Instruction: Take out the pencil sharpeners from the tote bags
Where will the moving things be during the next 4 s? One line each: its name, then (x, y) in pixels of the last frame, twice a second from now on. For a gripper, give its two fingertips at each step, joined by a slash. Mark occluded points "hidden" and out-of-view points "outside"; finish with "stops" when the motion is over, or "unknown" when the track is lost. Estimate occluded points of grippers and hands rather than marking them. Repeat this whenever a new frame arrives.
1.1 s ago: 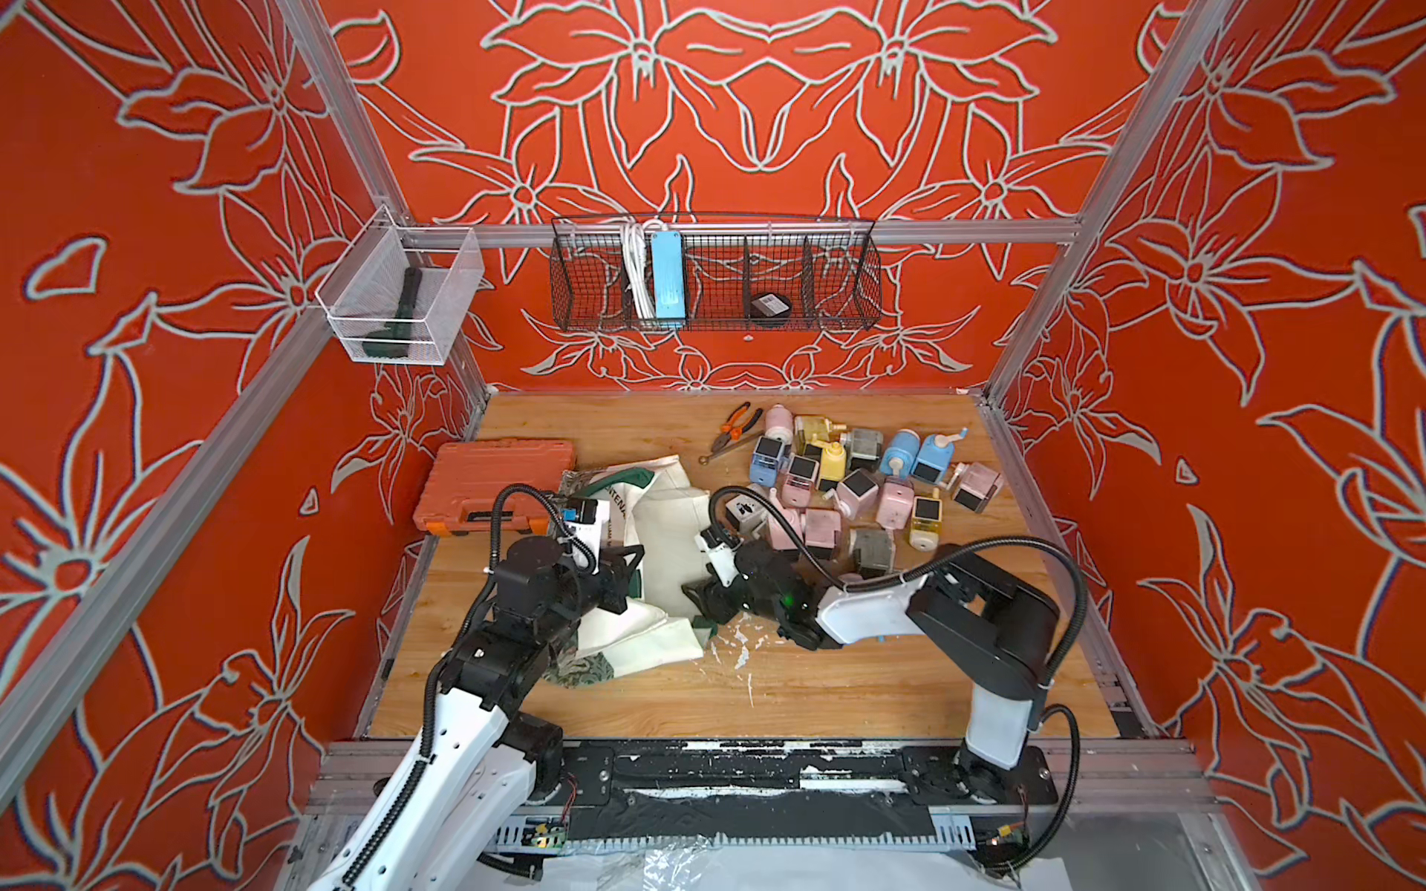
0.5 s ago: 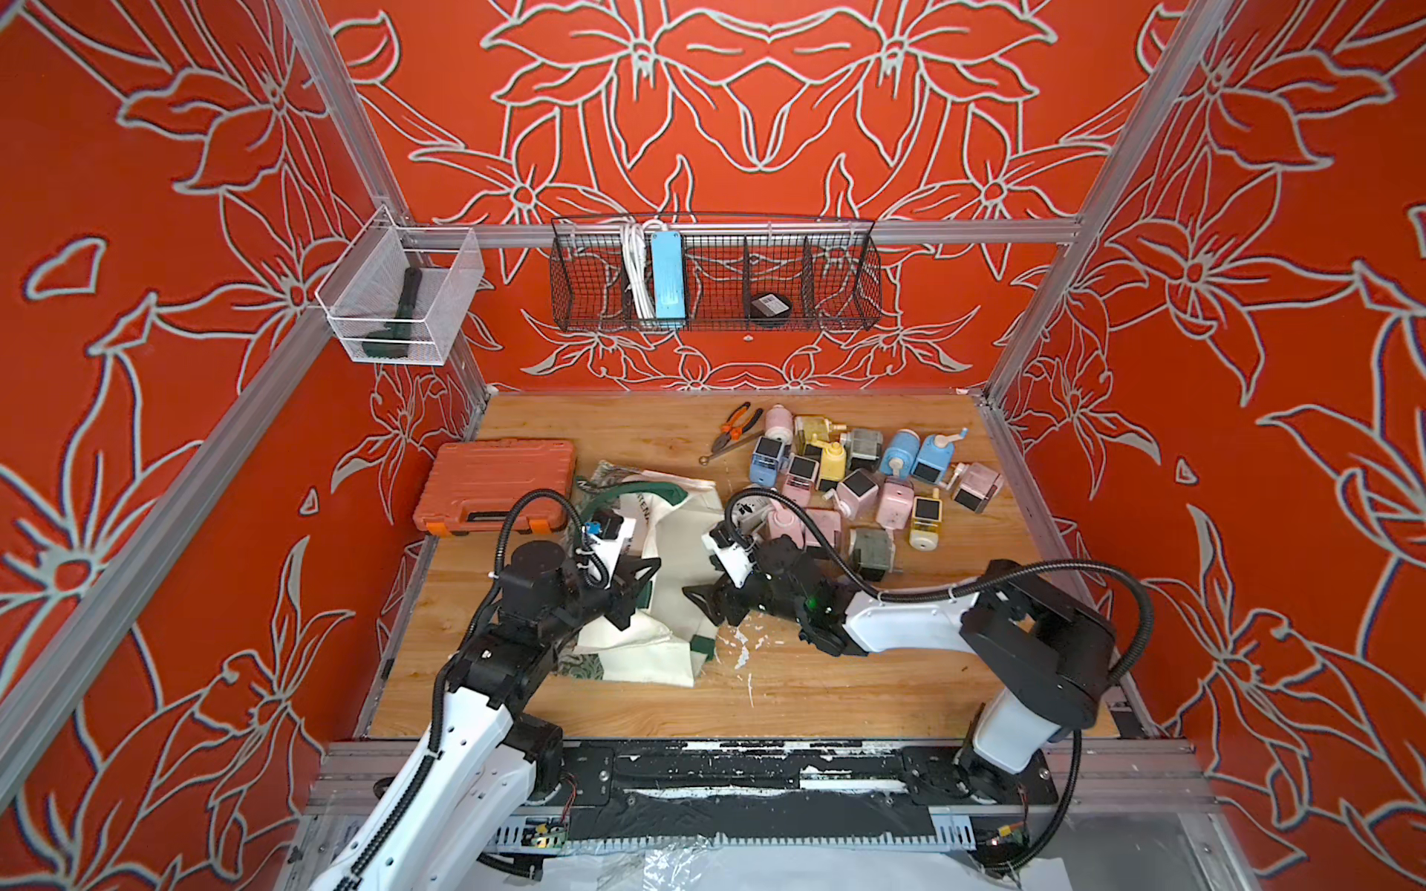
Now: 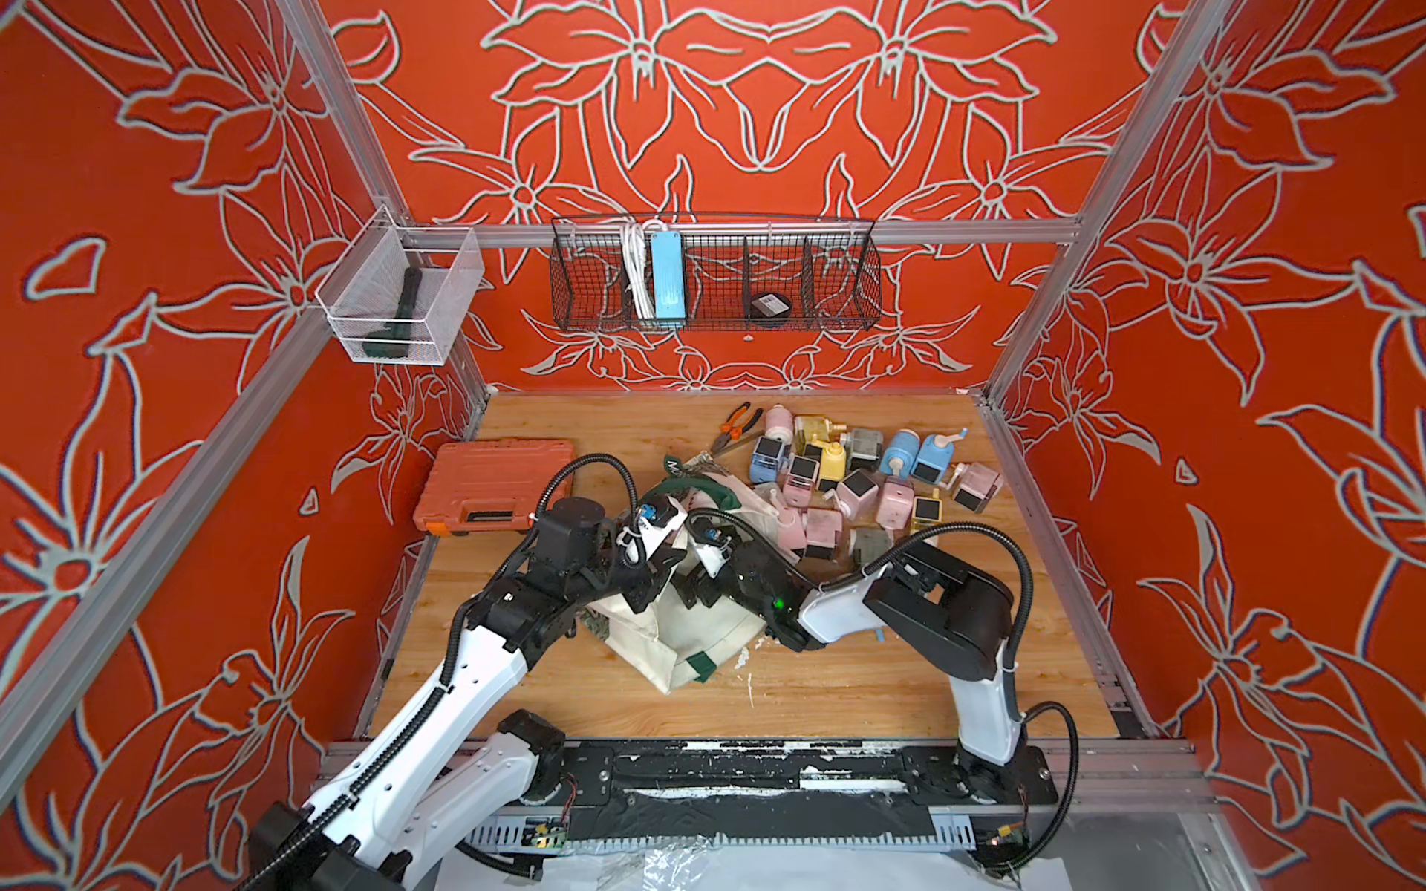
cream and green tote bag: (686, 579) (677, 575) (676, 573) (659, 555) (651, 535) (643, 529) (638, 528) stops
robot's left gripper: (684, 553)/(684, 553) (679, 553)/(679, 553) (678, 552)/(678, 552) (658, 535)/(658, 535) (642, 511)/(678, 524) (577, 496)/(632, 509) (547, 549)/(597, 543) (553, 529)/(604, 526) (556, 526)/(608, 525)
robot's right gripper: (664, 568)/(700, 532) (669, 530)/(713, 505) (661, 537)/(697, 516) (693, 582)/(725, 556) (749, 609)/(784, 584) (779, 550)/(830, 524) (925, 546)/(988, 556) (918, 528)/(974, 535) (913, 521)/(969, 527)

